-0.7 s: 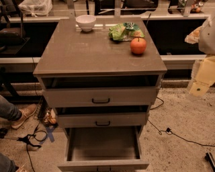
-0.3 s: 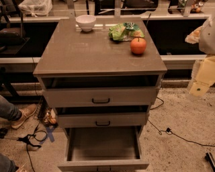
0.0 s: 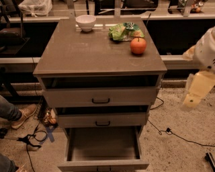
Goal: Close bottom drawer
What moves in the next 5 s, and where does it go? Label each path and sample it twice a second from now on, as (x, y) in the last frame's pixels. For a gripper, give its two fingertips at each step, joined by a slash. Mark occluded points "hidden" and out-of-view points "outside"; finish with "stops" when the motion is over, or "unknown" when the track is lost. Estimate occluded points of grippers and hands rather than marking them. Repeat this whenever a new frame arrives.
robot gripper: (185, 109)/(183, 56) (161, 132)/(158, 117) (151, 143)/(147, 139) (149, 147)/(145, 143) (140, 156)/(136, 153) (127, 168)/(124, 164) (123, 171)/(121, 168) (123, 171)/(121, 168) (126, 171)/(124, 170) (129, 171)/(127, 171) (127, 171)/(125, 171)

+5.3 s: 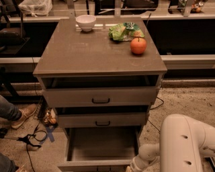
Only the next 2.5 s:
gray drawer with black handle: (103, 148) (103, 142) (103, 142) (103, 135) (103, 132) (103, 129)
robot gripper: (126, 171)/(124, 171) (127, 168)/(125, 166) (127, 165)/(125, 162) (126, 159)/(125, 157) (125, 153)/(123, 150) (123, 146)/(121, 144)

